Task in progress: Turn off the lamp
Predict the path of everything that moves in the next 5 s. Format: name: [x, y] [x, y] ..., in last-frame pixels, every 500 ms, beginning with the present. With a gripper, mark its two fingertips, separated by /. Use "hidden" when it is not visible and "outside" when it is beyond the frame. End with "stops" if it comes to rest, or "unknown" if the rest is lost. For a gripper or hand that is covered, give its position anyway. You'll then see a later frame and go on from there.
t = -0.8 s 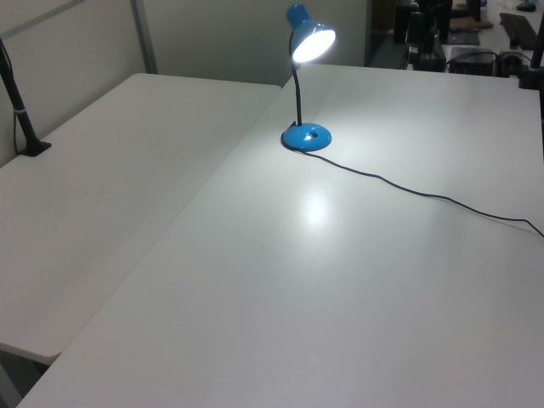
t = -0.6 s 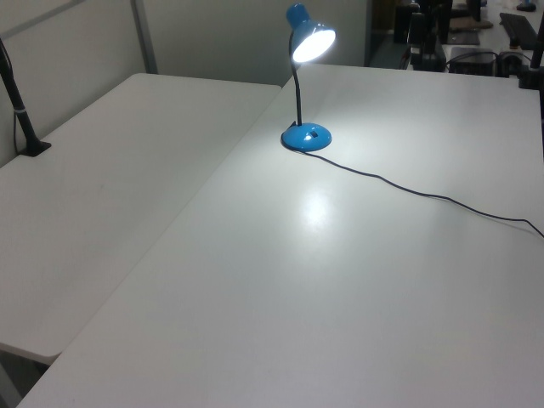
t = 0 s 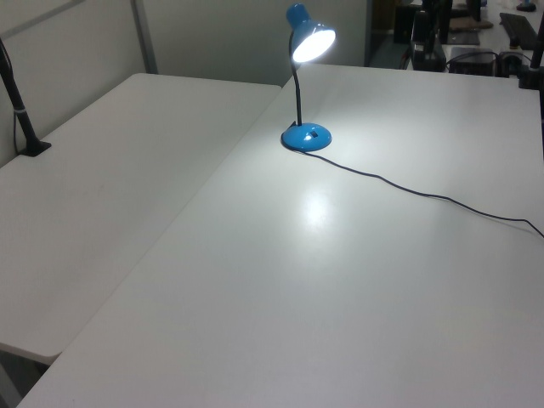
gripper: [428, 52]/[419, 62] [412, 66]/[412, 66] [380, 78]/[380, 78] [347, 90]/[347, 90] [331, 114]/[331, 114] [327, 124]/[327, 124] [328, 132]/[328, 132] [323, 131]/[323, 131] [318, 131]/[317, 131] [317, 134]/[317, 134] [316, 136]/[316, 136]

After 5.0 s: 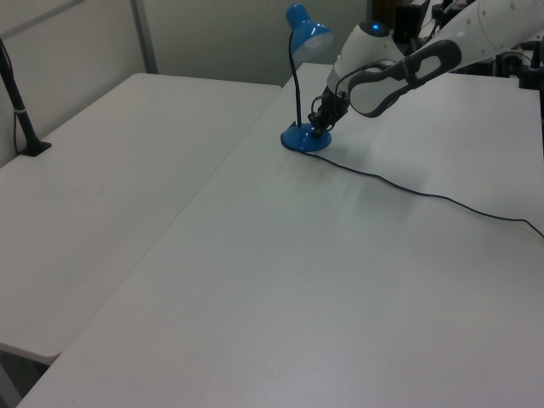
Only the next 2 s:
gripper: [316, 136]/[316, 136] [314, 135]/[314, 135] [322, 128]/[321, 128] [361, 112]/[355, 115] [417, 64]/[406, 76]

